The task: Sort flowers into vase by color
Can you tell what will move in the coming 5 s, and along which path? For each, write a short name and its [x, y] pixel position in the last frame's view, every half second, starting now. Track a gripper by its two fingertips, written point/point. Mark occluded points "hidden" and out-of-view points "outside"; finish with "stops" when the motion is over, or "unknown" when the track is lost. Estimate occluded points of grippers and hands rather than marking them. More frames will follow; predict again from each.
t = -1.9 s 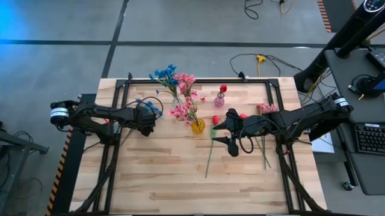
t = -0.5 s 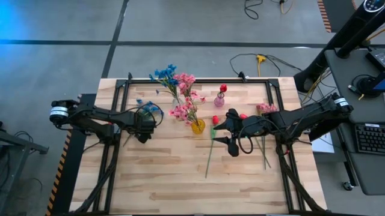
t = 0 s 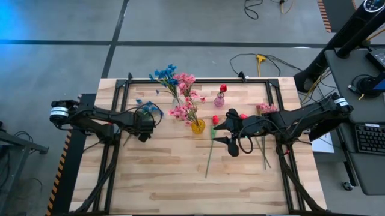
blue flower bunch: [144, 115] [145, 115] [145, 115] [149, 112] [152, 111] [153, 104] [143, 100] [137, 97] [149, 90] [155, 88] [157, 86]
robot's left gripper: [133, 127]/[135, 129] [132, 127]/[135, 129] [136, 128]/[136, 128] [142, 125]/[142, 125] [144, 128]/[144, 128] [150, 120]/[150, 120] [154, 112]/[154, 112] [150, 104]/[150, 104] [163, 99]/[163, 99] [168, 99]/[168, 99] [168, 92]/[168, 92]
robot's right gripper: [213, 138]/[214, 130] [213, 138]/[214, 130] [213, 138]/[214, 130] [213, 139]/[214, 130] [213, 139]/[214, 130] [213, 139]/[214, 130] [213, 139]/[214, 130] [213, 138]/[213, 129] [211, 124]/[213, 115] [210, 122]/[213, 113] [209, 117]/[212, 108]

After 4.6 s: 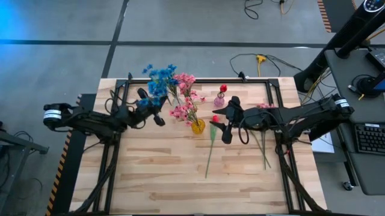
blue flower bunch: [155, 88] [157, 86] [160, 85] [162, 83] [163, 83] [164, 83] [165, 83] [166, 83] stops
robot's left gripper: [168, 96]/[168, 96] [170, 93]/[170, 93] [173, 90]/[173, 90] stops

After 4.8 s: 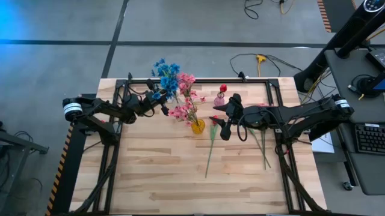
blue flower bunch: [168, 81] [168, 81] [169, 81] [169, 82] [169, 82] [170, 82] [172, 83] [172, 84] [173, 85] [174, 88] [173, 89]

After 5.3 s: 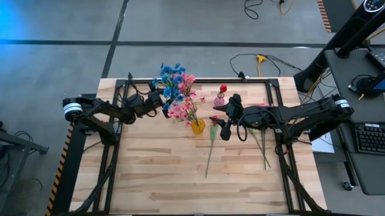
blue flower bunch: [173, 90] [170, 92] [168, 93] [168, 93] [168, 94] [169, 94] [170, 94] [166, 96] [164, 94] stops
robot's left gripper: [174, 89]/[178, 95] [172, 90]/[176, 96] [171, 91]/[175, 97] [170, 90]/[176, 99] [170, 91]/[175, 101] [168, 93]/[172, 103] [171, 93]/[175, 101] [171, 93]/[173, 97] stops

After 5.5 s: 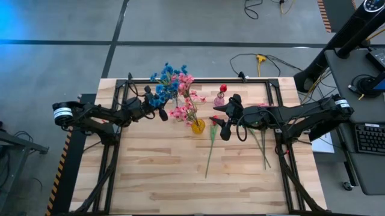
robot's left gripper: [172, 95]/[172, 95] [172, 96]/[172, 96] [172, 96]/[172, 97] [170, 94]/[173, 98] [170, 94]/[173, 100] [166, 98]/[169, 103] [162, 98]/[165, 103] stops
robot's right gripper: [210, 117]/[213, 109] [210, 117]/[213, 109] [210, 117]/[213, 109] [211, 118]/[214, 110] [211, 118]/[214, 110] [211, 118]/[215, 111] [225, 123]/[231, 118] [238, 132]/[245, 128] [246, 130]/[252, 127] [248, 136]/[255, 132] [248, 136]/[254, 132]

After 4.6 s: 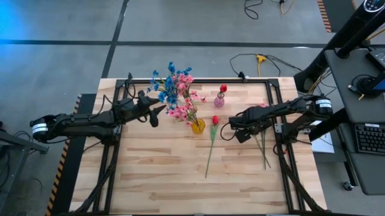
red rose with stem: [252, 134] [252, 134] [250, 135] [248, 133] [246, 130] [243, 112] [239, 91] [237, 75] [235, 70] [230, 72] [229, 72]
robot's right gripper: [249, 136]/[256, 132] [248, 136]/[254, 132] [248, 135]/[251, 133] [249, 134]/[249, 134] [246, 130]/[246, 130] [236, 114]/[236, 114] [233, 94]/[233, 94] [235, 77]/[235, 77] [232, 73]/[232, 73] [228, 73]/[228, 73] [227, 73]/[227, 73]

